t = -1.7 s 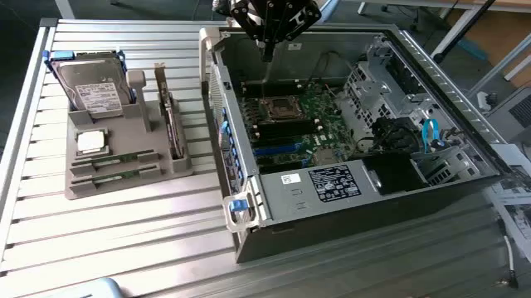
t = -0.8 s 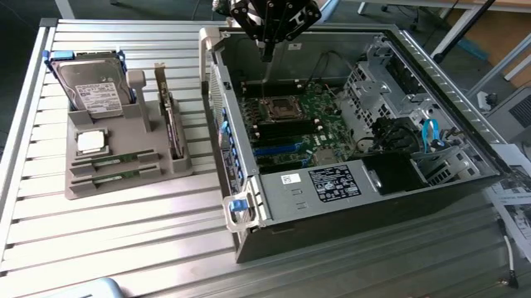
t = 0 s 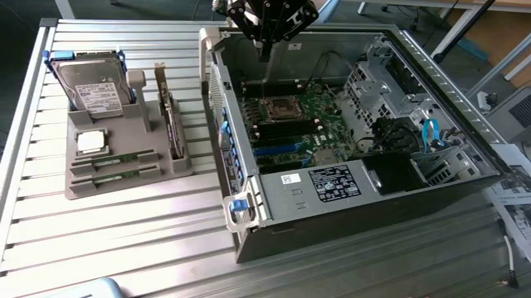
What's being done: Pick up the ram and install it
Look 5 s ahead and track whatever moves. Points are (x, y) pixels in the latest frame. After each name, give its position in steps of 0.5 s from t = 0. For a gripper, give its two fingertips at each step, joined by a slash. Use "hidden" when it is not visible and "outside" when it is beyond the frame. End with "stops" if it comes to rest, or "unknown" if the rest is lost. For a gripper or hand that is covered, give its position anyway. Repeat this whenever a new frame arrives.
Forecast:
gripper: (263, 59)/(262, 59) (261, 59)/(261, 59) (259, 59)/(259, 59) (258, 59)/(257, 59) (256, 59)/(255, 59) (252, 59)/(252, 59) (248, 59)/(248, 59) (244, 59)/(244, 59) (240, 59)/(239, 59) (234, 59)/(234, 59) (229, 60)/(229, 60)

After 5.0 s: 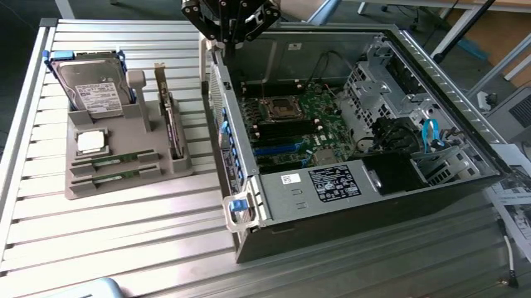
gripper: (229, 60)/(229, 60) (224, 60)/(223, 60) (219, 60)/(219, 60) (214, 60)/(214, 60) (209, 60)/(208, 60) (202, 60)/(201, 60) (193, 61)/(193, 61) (187, 61)/(186, 61) (178, 61)/(177, 61) (170, 61)/(169, 61) (162, 61)/(162, 61)

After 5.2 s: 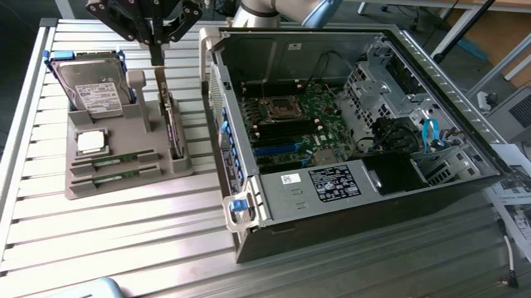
gripper: (159, 61)/(158, 61) (150, 62)/(149, 62) (141, 62)/(141, 62) (134, 62)/(133, 62) (125, 62)/(124, 62) (117, 63)/(117, 63) (110, 63)/(110, 63) stops

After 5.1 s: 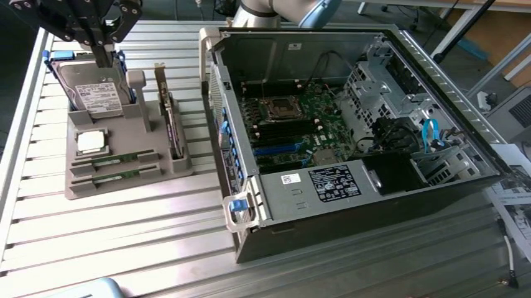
gripper: (106, 63)/(106, 63) (100, 63)/(99, 63) (94, 63)/(94, 63) (92, 63)/(92, 63) (92, 63)/(91, 63) (92, 66)/(91, 66) (92, 69)/(91, 69) (91, 71)/(91, 71) stops

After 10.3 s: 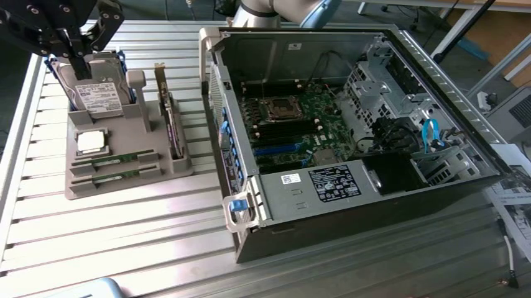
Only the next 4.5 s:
gripper: (84, 74)/(84, 74) (81, 74)/(81, 74) (80, 74)/(79, 74) (77, 74)/(76, 74) stops

